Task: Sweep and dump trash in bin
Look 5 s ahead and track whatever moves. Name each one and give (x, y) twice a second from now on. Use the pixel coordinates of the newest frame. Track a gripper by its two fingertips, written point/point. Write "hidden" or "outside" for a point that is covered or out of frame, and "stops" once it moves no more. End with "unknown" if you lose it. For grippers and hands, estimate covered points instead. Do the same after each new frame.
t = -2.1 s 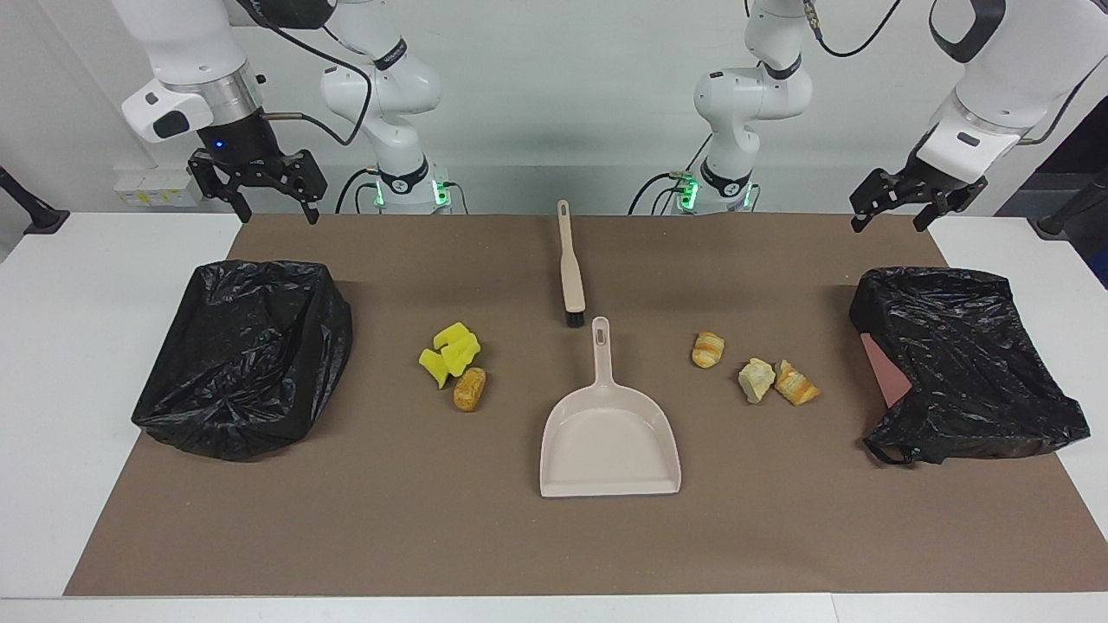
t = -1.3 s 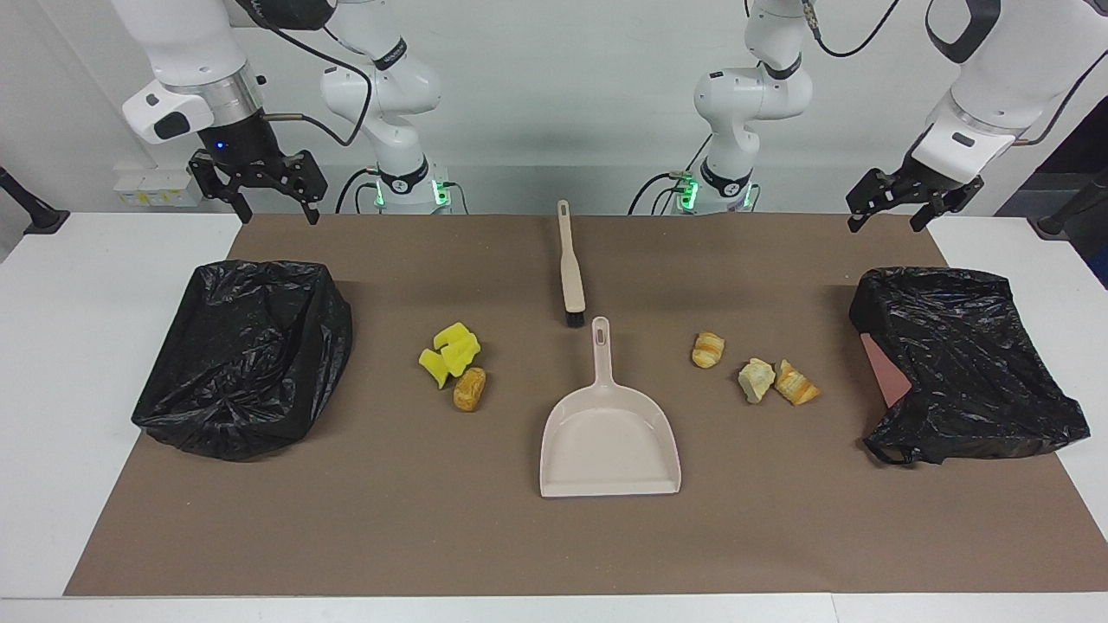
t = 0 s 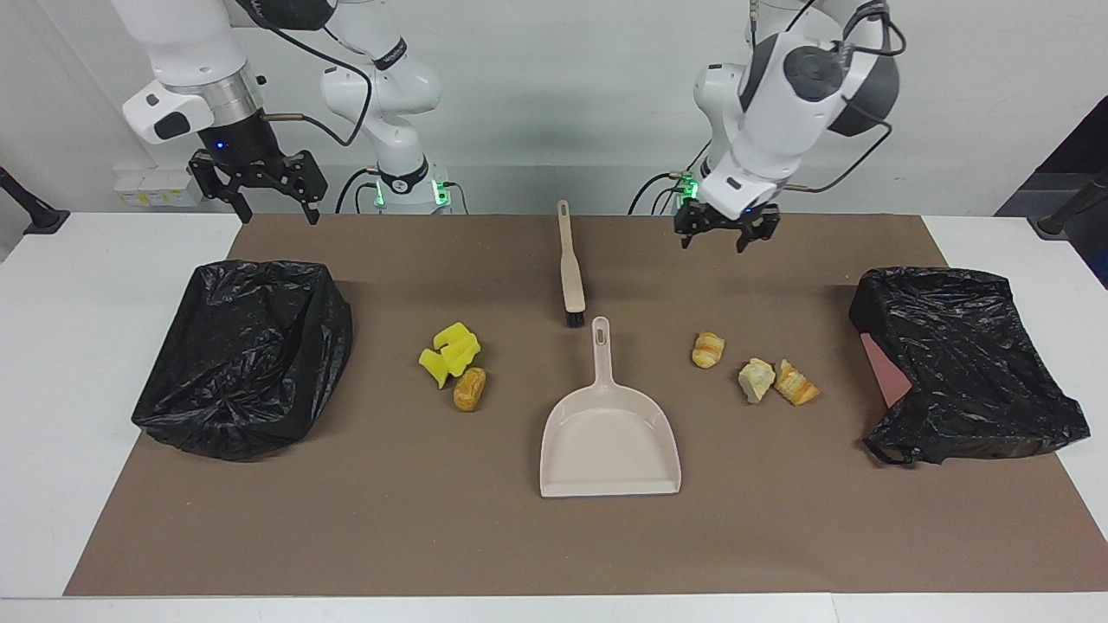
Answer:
beige hand brush: (570, 267) (570, 267) (570, 267) (570, 267) (570, 267) (570, 267) (595, 269) (695, 272) (757, 297) (804, 312) (821, 322)
robot's left gripper: (640, 243)/(688, 247) (571, 237)/(613, 240) (547, 232)/(587, 236) (545, 231)/(582, 235) (548, 234)/(581, 238) (559, 240)/(570, 241) (590, 228)/(602, 229) (688, 233)/(701, 233) (765, 269)/(778, 269) (781, 275)/(794, 275) (801, 286)/(814, 286)
robot's right gripper: (249, 219)/(312, 221) (248, 219)/(311, 221) (248, 220)/(311, 222) (249, 220)/(311, 222) (249, 220)/(311, 222) (249, 220)/(311, 222) (249, 220)/(311, 222) (249, 220)/(311, 222) (249, 220)/(311, 222) (269, 222)/(332, 221) (414, 273)/(473, 272)

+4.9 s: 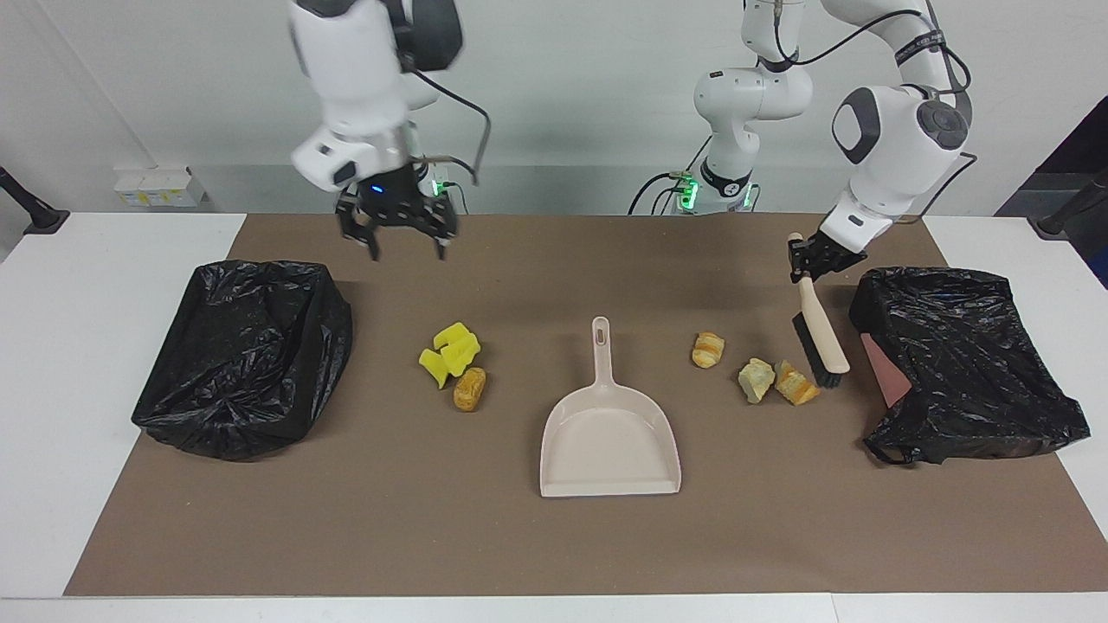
beige hand brush: (817, 317) (839, 347) (836, 353) (814, 357) (795, 356) (774, 349) (759, 345) (706, 331) (677, 323) (682, 315) (733, 311)
beige dustpan: (609, 429) (609, 429) (609, 429) (609, 429) (614, 435) (613, 386) (607, 345) (606, 330) (607, 325) (601, 329) (561, 342)
small round bread piece: (706, 350) (706, 350) (706, 350) (706, 350) (706, 350) (700, 346) (693, 343) (658, 321) (637, 308) (601, 307) (561, 315)
pale bread chunk: (755, 379) (755, 379) (754, 378) (751, 376) (745, 374) (727, 370) (712, 369) (660, 350) (630, 339) (589, 334) (540, 342)
striped croissant piece: (795, 384) (795, 384) (791, 382) (783, 377) (773, 372) (752, 366) (736, 362) (684, 346) (654, 337) (617, 336) (571, 348)
robot's left gripper: (797, 281)/(809, 281) (818, 313)/(831, 313) (825, 317)/(837, 317) (800, 322)/(812, 323) (773, 321)/(785, 321) (754, 314)/(766, 315) (732, 310)/(744, 310) (693, 301)/(705, 301) (631, 277)/(642, 278) (666, 281)/(678, 281) (709, 275)/(721, 275)
robot's right gripper: (383, 259)/(443, 259) (535, 331)/(587, 332) (571, 352)/(620, 352) (581, 355)/(618, 353) (582, 358)/(598, 355) (530, 324)/(541, 312) (531, 311)/(535, 298) (538, 311)/(541, 298) (536, 311)/(539, 298) (530, 314)/(534, 301) (460, 305)/(468, 292)

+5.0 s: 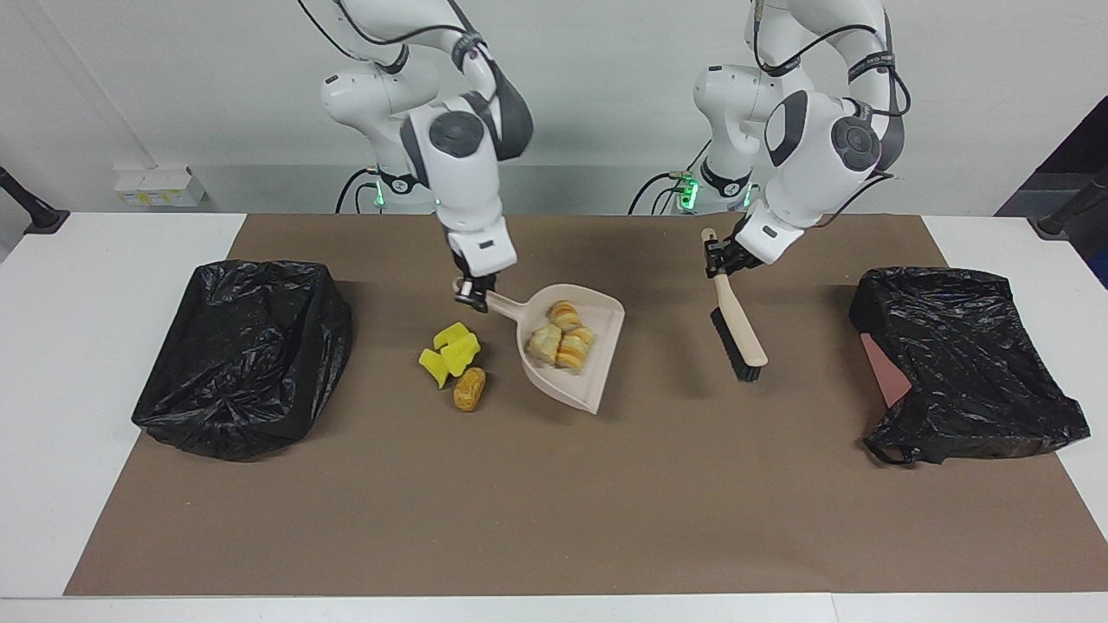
beige hand brush: (734, 311) (676, 292) (612, 268) (598, 259) stops
beige dustpan: (564, 343) (389, 324) (246, 300) (201, 288) (182, 284) (162, 277) (189, 274) (291, 288) (358, 298) (358, 298) (404, 338)
small round bread piece: (564, 315) (403, 298) (265, 275) (222, 265) (230, 269) (249, 275) stops
pale bread chunk: (544, 343) (369, 322) (230, 300) (195, 291) (228, 295) (279, 299) stops
striped croissant piece: (575, 348) (403, 331) (267, 307) (234, 295) (240, 303) (249, 313) stops
robot's left gripper: (709, 275)/(721, 275) (662, 259)/(674, 258) (590, 235)/(601, 234) (582, 234)/(599, 232) (598, 254)/(639, 252) (674, 275)/(717, 274) (769, 275)/(817, 277) (842, 261)/(895, 264) (865, 245)/(924, 246) stops
robot's right gripper: (462, 306)/(470, 293) (295, 287)/(308, 274) (136, 255)/(149, 243) (83, 260)/(90, 245) (66, 269)/(69, 252) (39, 251)/(41, 233) (104, 190)/(118, 177) (252, 211)/(270, 202) (252, 211)/(270, 202) (289, 215)/(308, 208) (351, 262)/(370, 256)

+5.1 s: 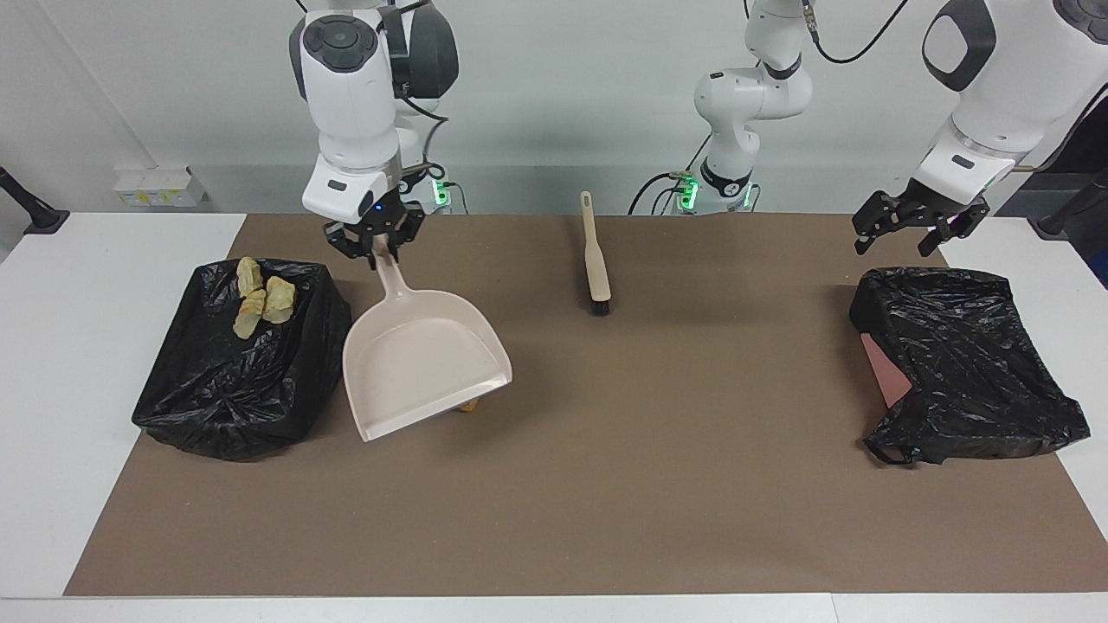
beige hand brush: (596, 258) (596, 258) (596, 258) (596, 258) (596, 258) (596, 258) (596, 258) (596, 258) (596, 258) (575, 264) (514, 283)
beige dustpan: (421, 353) (544, 379) (623, 418) (630, 431) (630, 431) (630, 431) (630, 431) (630, 431) (630, 431) (628, 432) (626, 420)
robot's left gripper: (863, 250)/(922, 250) (862, 250)/(921, 251) (861, 250)/(921, 251) (860, 249)/(920, 251) (841, 258)/(900, 262) (758, 305)/(814, 306) (655, 343)/(705, 340) (612, 357)/(659, 354) (599, 354)/(645, 352) (609, 359)/(627, 359) (623, 355)/(639, 357)
robot's right gripper: (367, 266)/(386, 260) (519, 294)/(537, 292) (600, 333)/(617, 331) (606, 355)/(624, 354) (577, 311)/(626, 304) (568, 232)/(612, 224) (569, 227)/(609, 220) (574, 226)/(607, 220) (584, 228)/(595, 226) (569, 228)/(581, 227) (513, 245)/(525, 246)

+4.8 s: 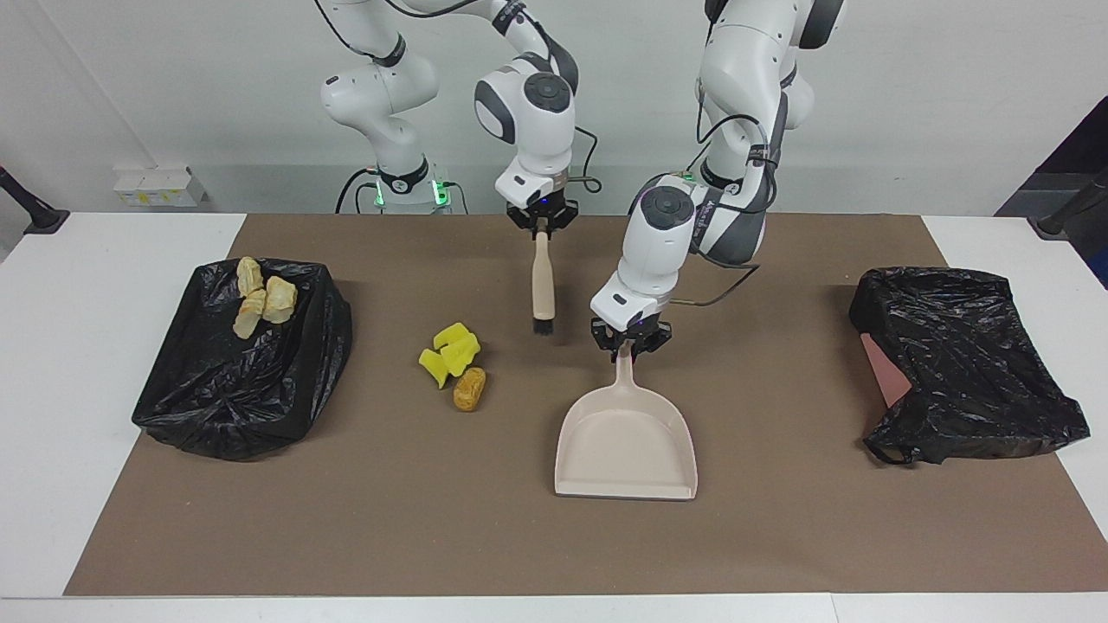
beige hand brush: (542, 273) (452, 305) (402, 328) (423, 331) (466, 321) (512, 304) (434, 349) (448, 372) (517, 333) (528, 310) (506, 299)
beige dustpan: (625, 434) (629, 388) (619, 342) (597, 316) (589, 317) (580, 324) (578, 325) (578, 325) (578, 330) (589, 342) (628, 344)
yellow-green sponge piece: (450, 336) (450, 336) (450, 336) (463, 333) (497, 325) (533, 314) (537, 314) (537, 315) (546, 313) (571, 314) (597, 319)
yellow-green sponge piece: (460, 353) (460, 353) (460, 353) (477, 352) (526, 343) (588, 325) (601, 322) (601, 322) (604, 325) (618, 333) (652, 335)
yellow-green sponge piece: (433, 365) (433, 365) (434, 365) (450, 361) (499, 348) (563, 329) (576, 325) (576, 325) (579, 325) (592, 327) (622, 331)
brown potato: (469, 389) (469, 389) (469, 389) (472, 389) (475, 391) (472, 398) (471, 400) (483, 393) (549, 356) (587, 347) (620, 351)
robot's left gripper: (615, 361)/(630, 361) (649, 322)/(664, 327) (659, 278)/(673, 284) (642, 258)/(653, 267) (641, 270)/(651, 281) (638, 280)/(646, 291) (637, 283)/(645, 294) (637, 283)/(646, 294) (638, 284)/(646, 295) (647, 304)/(655, 315) (693, 306)/(701, 319)
robot's right gripper: (534, 239)/(546, 239) (449, 264)/(462, 265) (370, 284)/(384, 285) (408, 290)/(420, 288) (481, 281)/(493, 277) (520, 262)/(531, 256) (411, 300)/(425, 296) (400, 343)/(413, 339) (498, 286)/(509, 281) (503, 272)/(515, 268) (482, 256)/(495, 255)

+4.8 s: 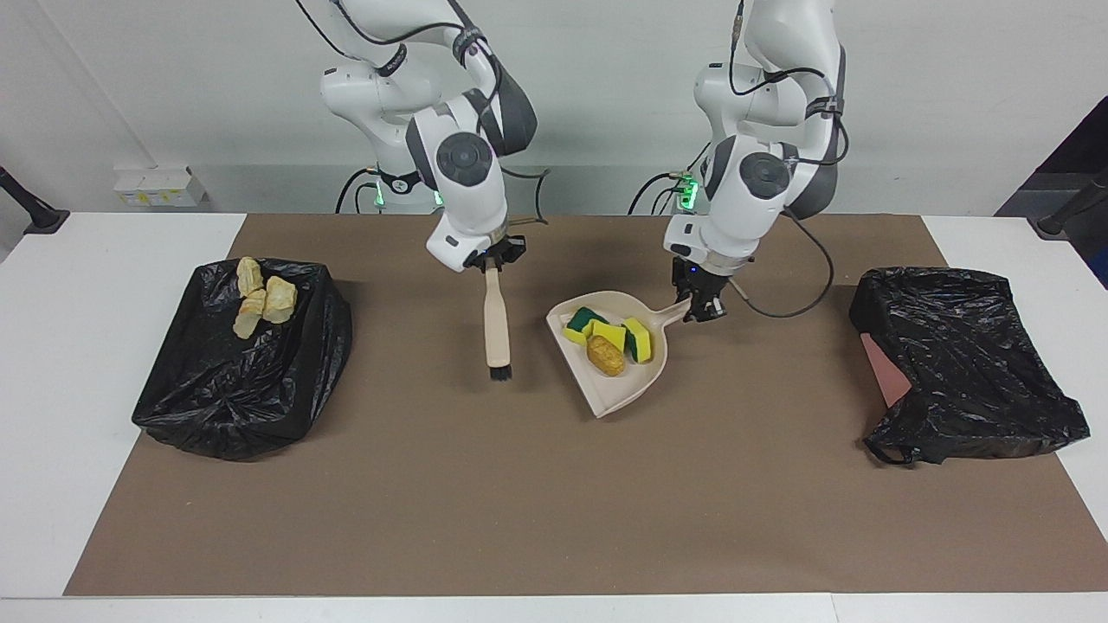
beige hand brush: (495, 315) (529, 264) (550, 265) stops
beige dustpan: (613, 348) (661, 334) (702, 332) (856, 312) (911, 305) (974, 311) (1035, 314) (1061, 305) (1061, 292) (903, 329) (799, 351)
yellow-green sponge piece: (583, 324) (628, 310) (669, 306) (820, 286) (872, 281) (927, 291) (969, 303) (962, 313) stops
yellow-green sponge piece: (637, 339) (685, 327) (728, 325) (886, 310) (939, 303) (996, 310) (1033, 326) (1006, 360) stops
yellow-green sponge piece: (608, 336) (654, 322) (695, 318) (850, 300) (903, 294) (957, 303) (993, 321) (975, 339) stops
brown potato: (606, 355) (650, 343) (693, 341) (850, 321) (903, 316) (953, 331) (969, 354) (956, 360) stops
robot's left gripper: (676, 309)/(684, 321) (729, 297)/(737, 310) (821, 292)/(831, 306) (931, 279)/(942, 293) (1040, 261)/(1053, 274) outside outside outside outside (963, 242)/(983, 251) (800, 258)/(820, 262)
robot's right gripper: (486, 272)/(499, 271) (515, 225)/(527, 225) (540, 236)/(551, 236) (540, 241)/(556, 240) (533, 250)/(575, 247) (483, 284)/(532, 284) (378, 296)/(432, 301) (259, 255)/(321, 260) (241, 203)/(304, 209) (243, 201)/(307, 205) (243, 190)/(308, 193)

